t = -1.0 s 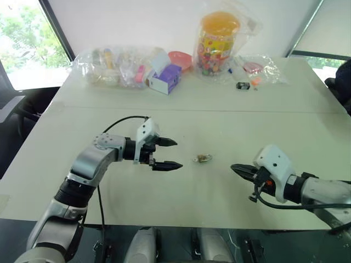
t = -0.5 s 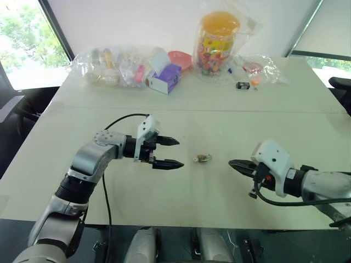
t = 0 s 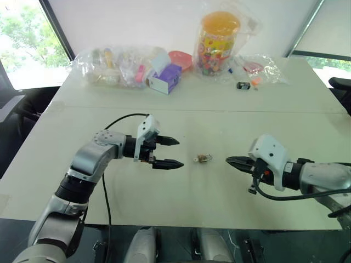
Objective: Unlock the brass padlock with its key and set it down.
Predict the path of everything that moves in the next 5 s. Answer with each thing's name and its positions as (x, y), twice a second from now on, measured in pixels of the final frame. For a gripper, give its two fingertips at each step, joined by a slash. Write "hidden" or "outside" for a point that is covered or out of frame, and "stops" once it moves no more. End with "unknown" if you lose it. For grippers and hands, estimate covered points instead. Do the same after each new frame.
brass padlock: (204, 158) (204, 158) (204, 158) (201, 158) (200, 145) (199, 143) (200, 143) (200, 145) (196, 150) (197, 148) (199, 147)
small silver key: (195, 160) (195, 160) (195, 160) (192, 158) (190, 144) (188, 143) (189, 143) (190, 145) (186, 149) (187, 148) hidden
left gripper: (180, 143)/(184, 164) (169, 149)/(174, 171) (165, 147)/(171, 169) (163, 147)/(170, 170) (179, 135)/(186, 154) (187, 136)/(191, 151) (190, 141)/(192, 146) (191, 144)/(192, 146) (188, 147)/(189, 150) (191, 141)/(195, 151) (196, 145)/(196, 148)
right gripper: (226, 159)/(226, 161) (213, 147)/(206, 168) (202, 151)/(198, 173) (197, 154)/(196, 162) (195, 140)/(194, 147) (194, 138)/(193, 147) (195, 138)/(194, 146) (194, 140)/(193, 148) (190, 144)/(189, 153) (191, 143)/(192, 153) (194, 142)/(194, 152)

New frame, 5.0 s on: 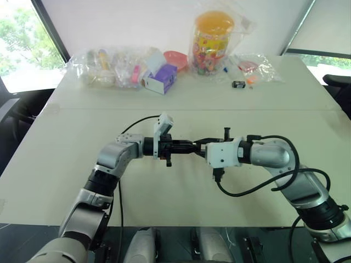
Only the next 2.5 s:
left gripper: (196, 145)/(196, 148) (194, 143)/(195, 147) (191, 145)/(192, 148) (195, 143)/(196, 146) (199, 143)/(201, 146) (203, 142)/(205, 145)
right gripper: (194, 142)/(194, 152) (195, 140)/(194, 163) (203, 133)/(203, 135) (201, 142)/(200, 144) (211, 154)/(211, 157) (217, 159)/(217, 161)

